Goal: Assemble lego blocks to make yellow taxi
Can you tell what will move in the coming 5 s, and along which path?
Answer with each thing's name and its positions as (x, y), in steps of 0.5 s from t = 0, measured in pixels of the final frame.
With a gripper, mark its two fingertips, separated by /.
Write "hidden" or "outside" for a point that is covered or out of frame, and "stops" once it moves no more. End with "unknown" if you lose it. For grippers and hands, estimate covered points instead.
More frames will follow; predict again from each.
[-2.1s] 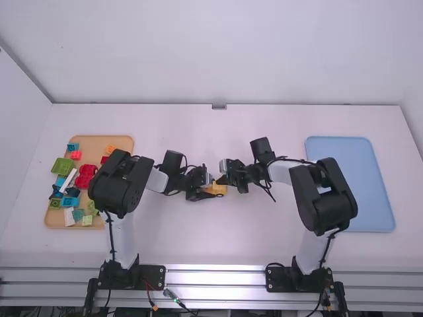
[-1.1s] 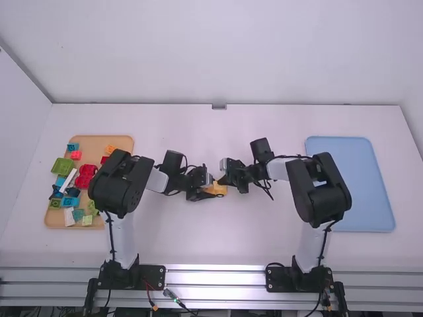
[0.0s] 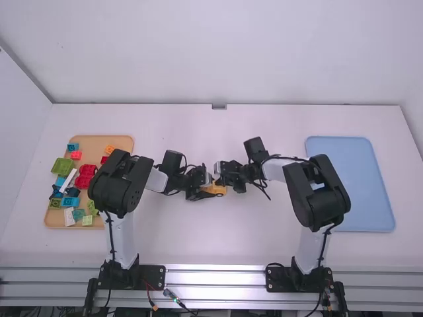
robot's left gripper: (214, 181)/(215, 195) (214, 181)/(215, 194) (214, 177)/(215, 199) (214, 176)/(216, 199) (211, 175)/(214, 198) (206, 169)/(210, 193) (186, 156)/(200, 177) (125, 151)/(152, 150) (97, 160)/(125, 151) (85, 174)/(106, 155) (83, 180)/(103, 160)
robot's right gripper: (216, 184)/(216, 184) (217, 175)/(217, 175) (234, 181)/(236, 156) (242, 180)/(246, 156) (241, 182)/(246, 158) (241, 182)/(246, 158) (241, 179)/(246, 155) (240, 177)/(246, 154) (240, 177)/(246, 153) (238, 173)/(245, 149) (238, 172)/(245, 149)

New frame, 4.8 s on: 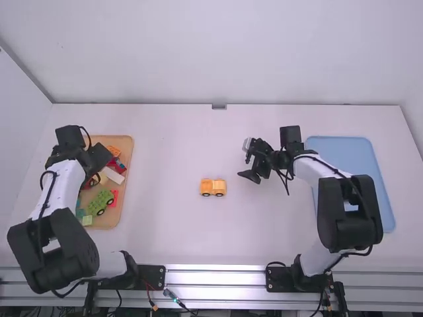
robot's left gripper: (85, 176)/(105, 156) (85, 180)/(105, 161) (92, 179)/(106, 167) (90, 184)/(103, 172) (93, 183)/(104, 173) (95, 185)/(105, 175) (95, 183)/(104, 174) (94, 185)/(105, 174) (97, 183)/(111, 169) (92, 181)/(107, 168) (92, 184)/(103, 173)

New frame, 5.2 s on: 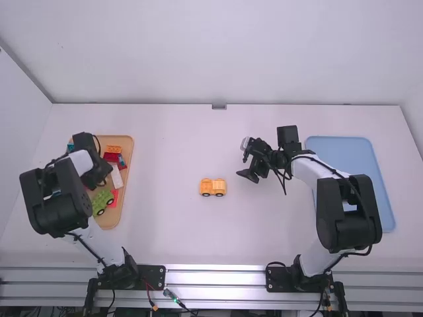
robot's left gripper: (92, 184)/(103, 173) (97, 182)/(104, 174) (95, 177)/(100, 172) (100, 175)/(104, 169) (148, 176)/(151, 170) (169, 186)/(171, 179) (176, 186)/(178, 179) (179, 173)/(185, 174) (188, 189)/(187, 196) (187, 183)/(185, 190) (190, 185)/(189, 191)

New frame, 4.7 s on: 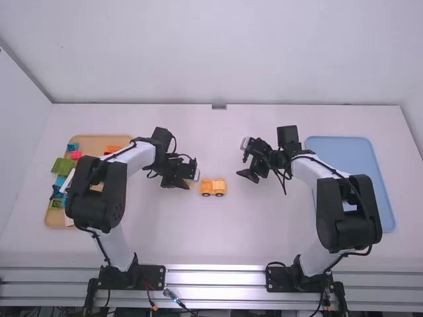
robot's left gripper: (190, 181)/(188, 188) (188, 182)/(187, 188) (186, 181)/(186, 195) (187, 175)/(186, 199) (183, 168)/(181, 192) (186, 174)/(186, 198) (185, 168)/(187, 192) (184, 168)/(186, 192) (187, 171)/(189, 195) (188, 178)/(189, 192) (188, 182)/(188, 189)
robot's right gripper: (237, 172)/(245, 149) (237, 172)/(245, 149) (237, 172)/(245, 149) (237, 171)/(245, 148) (237, 171)/(244, 147) (235, 175)/(241, 151) (232, 192)/(234, 165) (229, 193)/(235, 168) (222, 195)/(225, 170) (218, 194)/(222, 170) (218, 195)/(221, 170)

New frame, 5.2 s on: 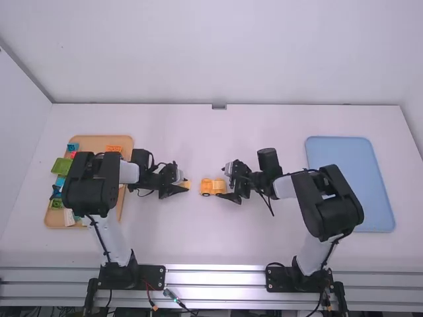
yellow curved brick: (185, 184) (185, 184) (186, 184) (187, 183) (190, 182) (196, 184) (203, 184) (204, 185) stops
robot's left gripper: (188, 182)/(188, 189) (188, 181)/(188, 188) (188, 182)/(188, 189) (187, 178)/(188, 185) (193, 178)/(193, 185) (199, 180)/(199, 187) (207, 181)/(207, 188) (207, 181)/(206, 188) (207, 182)/(207, 190) stops
robot's right gripper: (219, 195)/(222, 170) (219, 194)/(222, 169) (218, 197)/(220, 172) (215, 199)/(216, 176) (214, 197)/(215, 179) (215, 195)/(216, 179) stops

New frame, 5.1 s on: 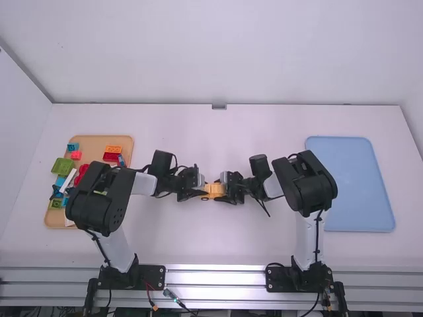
robot's left gripper: (207, 185)/(208, 192) (208, 186)/(208, 194) (210, 184)/(210, 191) (211, 177)/(210, 197) (206, 169)/(207, 188) (209, 182)/(209, 182) (210, 188)/(210, 188) (211, 187)/(211, 187) (211, 186)/(211, 186) (188, 151)/(188, 151) (165, 145)/(180, 162)

